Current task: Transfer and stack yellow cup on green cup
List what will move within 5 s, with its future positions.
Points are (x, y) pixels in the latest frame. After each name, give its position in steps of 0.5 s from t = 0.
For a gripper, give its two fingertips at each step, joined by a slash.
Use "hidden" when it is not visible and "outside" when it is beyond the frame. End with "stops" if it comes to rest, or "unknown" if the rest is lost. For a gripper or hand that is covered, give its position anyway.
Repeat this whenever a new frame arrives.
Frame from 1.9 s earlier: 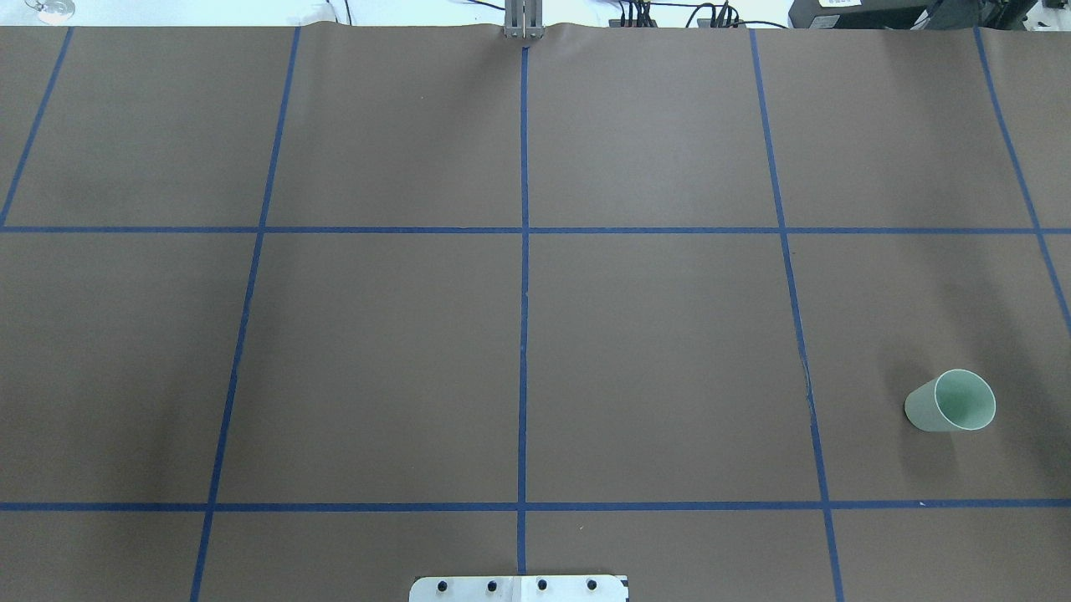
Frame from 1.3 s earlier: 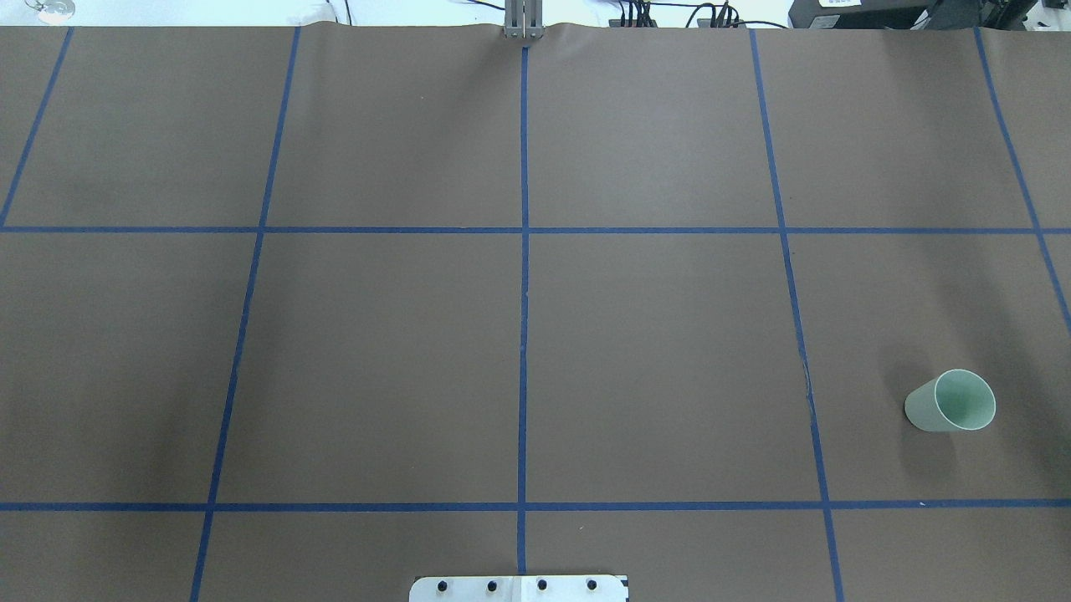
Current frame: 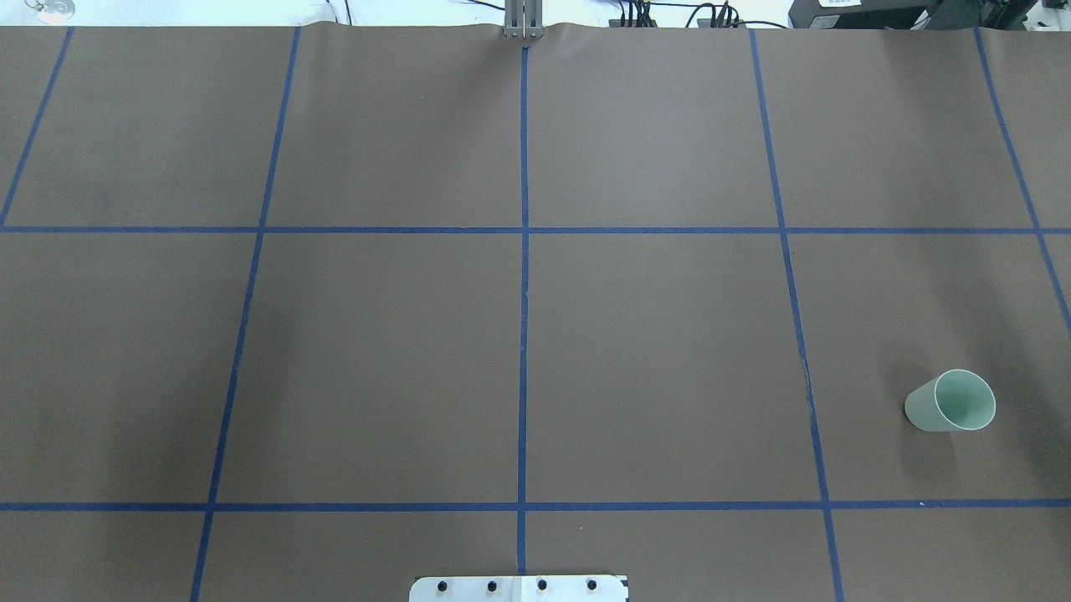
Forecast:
robot's right gripper: outside outside (1069, 207)/outside (1041, 215)/outside (1013, 230)/(1069, 223) (1004, 239)/(1060, 231) stops

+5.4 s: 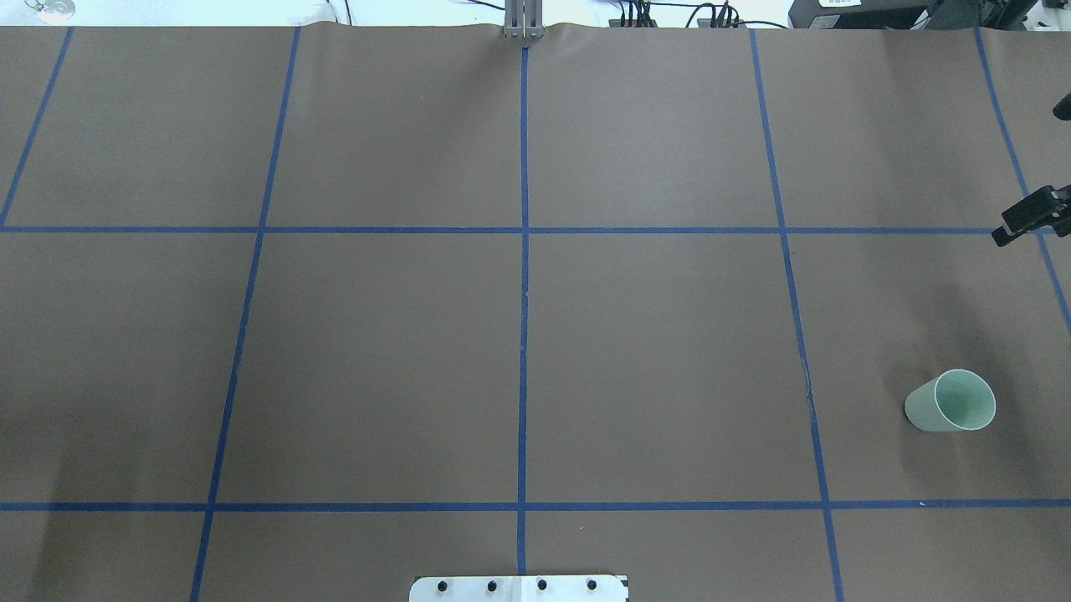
yellow cup: hidden hidden hidden (101, 108) (278, 91) (388, 124) (500, 195) (562, 245) (587, 281) (598, 291) (599, 292)
robot's left gripper: outside outside outside (98, 126)/(148, 110) (277, 103)/(329, 100) (389, 136)/(439, 154) (497, 193)/(539, 222) (555, 239)/(590, 275) (573, 271)/(605, 310) (584, 282)/(615, 322) (586, 281)/(617, 322)
robot's right gripper: (998, 239)/(1054, 230) (994, 232)/(1049, 222) (989, 222)/(1045, 212) (983, 214)/(1039, 204) (969, 197)/(1025, 186) (893, 159)/(950, 151) (754, 150)/(813, 150) (668, 172)/(727, 171) (643, 186)/(701, 184) (624, 218)/(682, 216) (613, 245)/(671, 244)

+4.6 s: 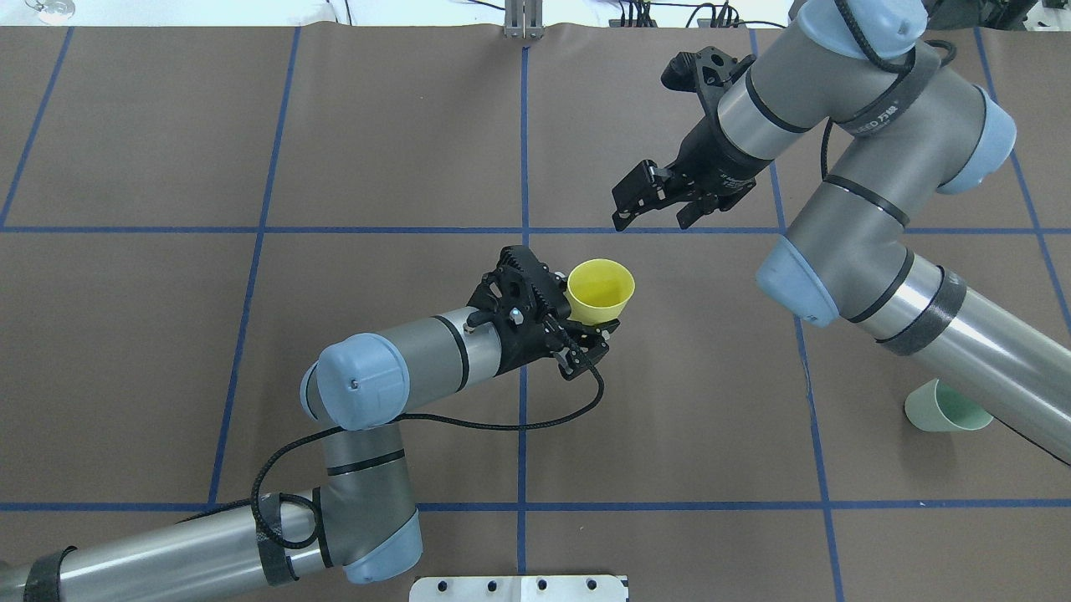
yellow cup: (599, 293) (599, 292) (599, 291) (600, 291) (602, 291) (600, 291) (599, 292) (625, 296) (712, 249) (853, 259) (957, 321)
robot's left gripper: (585, 282)/(616, 323) (586, 281)/(618, 322) (587, 279)/(618, 320) (588, 280)/(619, 321) (590, 279)/(621, 320) (590, 280)/(621, 321) (592, 279)/(625, 323) (585, 274)/(628, 329) (580, 270)/(624, 325) (511, 205)/(561, 244) (389, 133)/(445, 152)
robot's right gripper: (621, 223)/(679, 221) (612, 248)/(670, 247) (604, 270)/(661, 267) (609, 279)/(658, 276) (608, 289)/(652, 286) (619, 295)/(631, 294) (620, 299)/(630, 298) (657, 306)/(660, 306) (737, 257)/(740, 257) (875, 263)/(879, 264) (988, 327)/(992, 328)

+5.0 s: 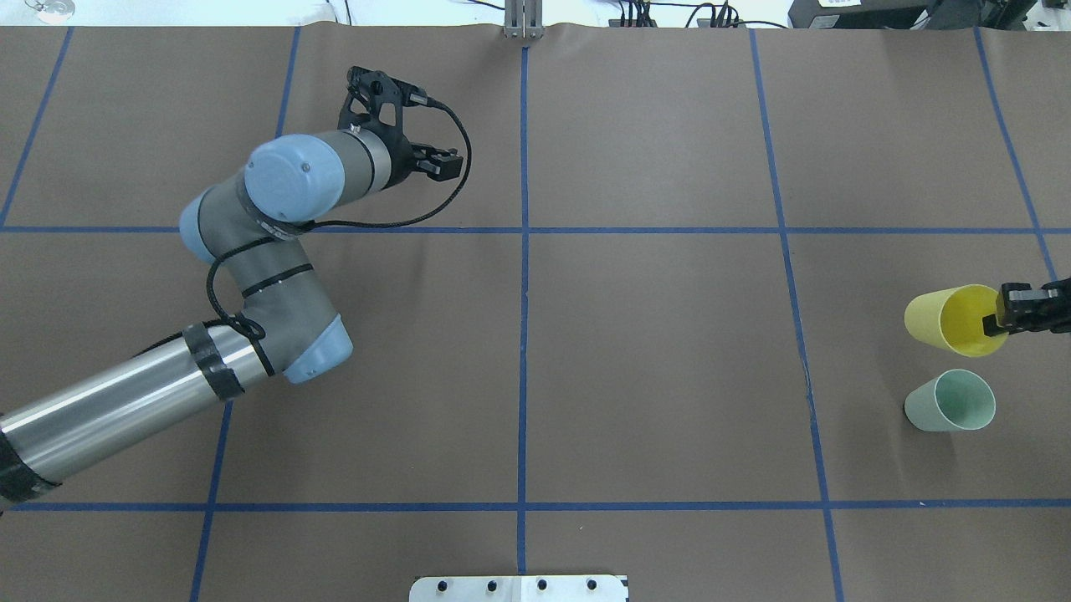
yellow cup: (956, 319) (973, 355) (989, 387) (987, 390) (987, 394) (984, 396) (957, 390) stops
robot's left gripper: (396, 136)/(451, 156) (286, 111)/(345, 122) (245, 114)/(308, 118) (243, 112)/(305, 114) (244, 111)/(306, 113) (248, 108)/(311, 110) (248, 104)/(311, 105) (166, 82)/(230, 85) outside outside outside
robot's right gripper: (984, 324)/(988, 324) (1032, 373)/(1037, 373) (1021, 390)/(1025, 390) (1016, 391)/(1020, 391) (1018, 399)/(1022, 399) (1021, 403)/(1025, 404) (1003, 400)/(1032, 403) (987, 331)/(1053, 340) (1005, 231)/(1069, 241) (1038, 201)/outside outside

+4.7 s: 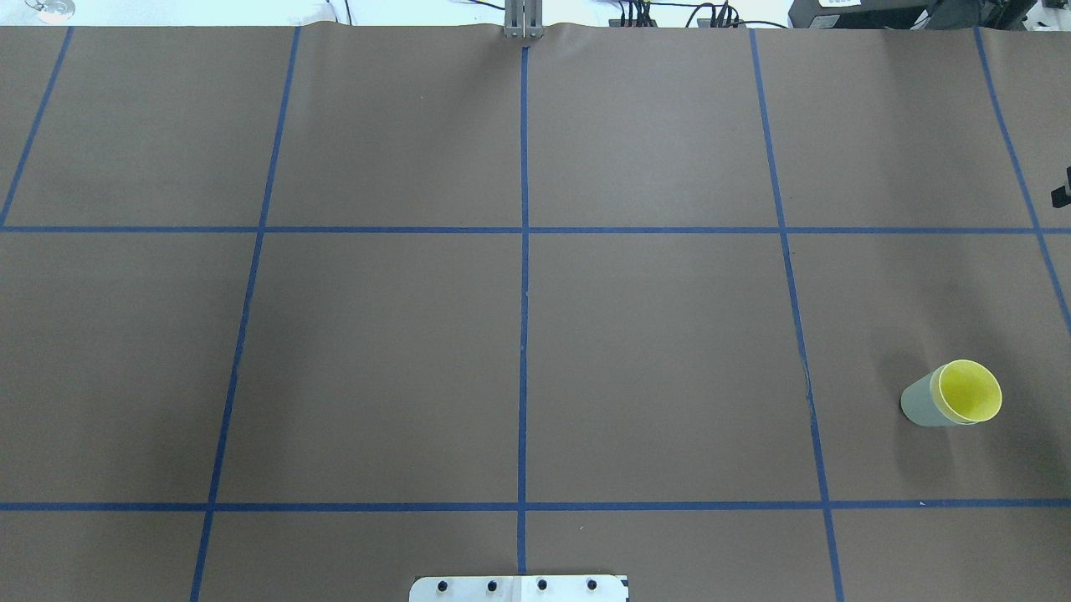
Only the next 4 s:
robot's right gripper: (1055, 200)/outside outside outside outside outside outside outside outside outside

